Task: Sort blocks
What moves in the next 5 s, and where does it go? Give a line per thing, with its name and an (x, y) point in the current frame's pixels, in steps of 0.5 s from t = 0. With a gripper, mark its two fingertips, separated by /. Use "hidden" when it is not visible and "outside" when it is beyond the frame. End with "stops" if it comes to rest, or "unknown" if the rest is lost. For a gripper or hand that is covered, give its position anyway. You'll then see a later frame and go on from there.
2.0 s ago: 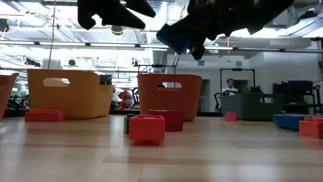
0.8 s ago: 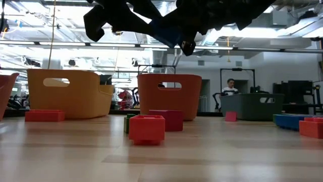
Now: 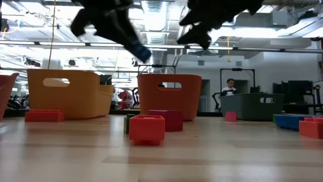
blue block: (139, 51) (87, 62) hidden hidden hidden hidden hidden hidden hidden hidden hidden
dark red block: (166, 120) (166, 120) (166, 120) (166, 120) (166, 120) (165, 118) (159, 120) (157, 119) (165, 58) (161, 40) (159, 36)
robot's left gripper: (137, 42)/(132, 46) (85, 52)/(85, 54) (78, 56)/(78, 60) (102, 43)/(104, 43) (100, 44)/(101, 45) (97, 44)/(97, 44) (96, 44)/(96, 44) (97, 44)/(96, 44) (118, 32)/(115, 32) (145, 36)/(140, 36) (155, 32)/(152, 34)
robot's right gripper: (181, 25)/(179, 42) (219, 58)/(215, 68) (246, 71)/(240, 80) (207, 68)/(209, 80) (156, 85)/(169, 87) (162, 126)/(176, 120) (163, 128)/(171, 120) (164, 125)/(168, 121) (172, 63)/(173, 62) (166, 46)/(168, 45) (164, 45)/(166, 44)

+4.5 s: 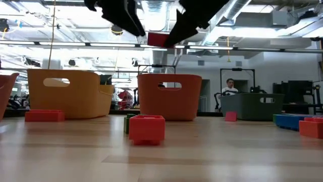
dark red block: (161, 40) (159, 36) (157, 31) (155, 29) (156, 61) hidden hidden hidden hidden hidden hidden
robot's left gripper: (145, 36)/(140, 36) (155, 32)/(152, 34) (155, 32)/(151, 34) (154, 35)/(152, 36) (152, 65)/(152, 65) (156, 62)/(157, 63) (161, 45)/(160, 44) (152, 27)/(144, 29) (137, 29)/(132, 31) (151, 28)/(153, 31) (146, 33)/(152, 27)
robot's right gripper: (166, 46)/(168, 45) (164, 45)/(166, 44) (157, 34)/(160, 33) (171, 43)/(174, 39) (211, 55)/(212, 52) (252, 74)/(248, 70) (292, 100)/(289, 96) (288, 92)/(287, 90) (278, 75)/(279, 76) (228, 50)/(232, 53) (236, 49)/(242, 58)

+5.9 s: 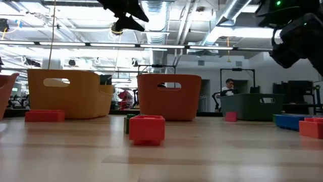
green toy brick: (282, 119) (282, 119) (280, 117) (259, 118) (253, 118) stops
orange-red toy brick: hidden hidden hidden hidden hidden (247, 76) (248, 88) hidden hidden hidden hidden
robot's left gripper: (144, 29)/(149, 21) (139, 24)/(142, 16) (134, 19)/(136, 11) (134, 20)/(136, 12) (133, 21)/(136, 14) (133, 22)/(136, 14) (131, 24)/(136, 16) (129, 26)/(134, 18) (131, 24)/(134, 14) (138, 16)/outside (133, 41)/(160, 18)
robot's right gripper: outside (300, 102)/(316, 105) (293, 113)/(307, 113) (295, 120)/(307, 120) (296, 128)/(301, 127) (236, 74)/(240, 77) (238, 83)/(243, 85) (239, 103)/(246, 105) (233, 71)/(240, 76) (225, 56)/(231, 62) (227, 55)/(229, 60)

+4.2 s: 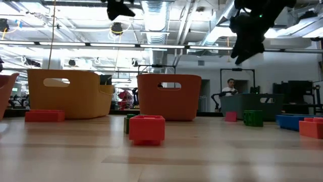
red toy brick: (147, 129) (147, 129) (147, 129) (147, 129) (146, 129) (143, 129) (126, 129) (130, 89) (166, 22) (180, 10) (188, 8)
robot's left gripper: (135, 15)/(134, 2) (142, 20)/outside (128, 49)/(157, 31) (137, 80)/(165, 72) (129, 96)/(178, 82) (112, 123)/(161, 116) (103, 139)/(145, 136) (119, 112)/(139, 109) (168, 20)/(176, 12) (178, 10)/(182, 3) (189, 8)/(192, 0)
robot's right gripper: (231, 59)/(236, 64) (226, 55)/(229, 61) (227, 55)/(229, 60) (225, 54)/(227, 59) (225, 54)/(227, 59) (226, 54)/(227, 59) (225, 54)/(227, 59) (226, 54)/(227, 59) (226, 39)/(225, 50) (197, 13)/(203, 23) (186, 16)/(193, 24)

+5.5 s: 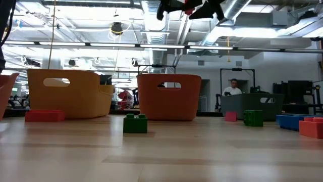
green toy brick: (253, 118) (253, 118) (253, 118) (253, 118) (253, 118) (253, 118) (253, 118) (253, 118) (253, 118) (254, 118) (239, 117)
red toy brick: (189, 7) (190, 8) (197, 6) (230, 41) hidden hidden hidden hidden hidden hidden hidden
robot's left gripper: (190, 5)/outside (190, 7)/outside (180, 9)/outside (161, 22)/(169, 12) (157, 25)/(165, 15) (144, 26)/(150, 16) (145, 25)/(151, 17) (144, 27)/(150, 19) (138, 31)/(141, 24) (139, 29)/(142, 21) (143, 26)/(146, 18)
robot's right gripper: (182, 10)/(189, 18) (184, 13)/(187, 16) (192, 10)/(195, 13) (231, 47)/(234, 48) (249, 92)/(252, 93) (247, 103)/(254, 104) (232, 64)/(238, 69) (233, 78)/(239, 84) (241, 97)/(253, 101) (252, 118)/(265, 120) (239, 119)/(242, 120)

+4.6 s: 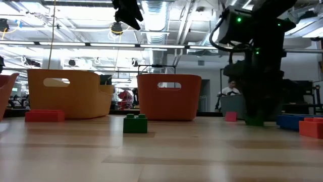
green toy brick: (254, 118) (235, 117) (215, 115) (199, 114) (199, 114) (199, 114) (199, 114) (199, 114) (200, 114) (203, 111) (204, 87)
robot's left gripper: (139, 29)/(142, 21) (143, 26)/(146, 17) (149, 19)/(152, 8) (154, 16)/(158, 6) (153, 17)/(158, 7) (147, 21)/(152, 9) (136, 23)/(142, 11) (123, 5)/outside (121, 1)/outside (120, 1)/outside outside
robot's right gripper: (251, 118)/(263, 120) (234, 111)/(236, 112) (236, 61)/(237, 63) (243, 60)/(247, 67) (220, 58)/(223, 65) (204, 86)/(205, 88) (198, 102)/(199, 103) (197, 106)/(198, 105) (202, 114)/(202, 114) (205, 111)/(205, 112) (213, 93)/(214, 95)

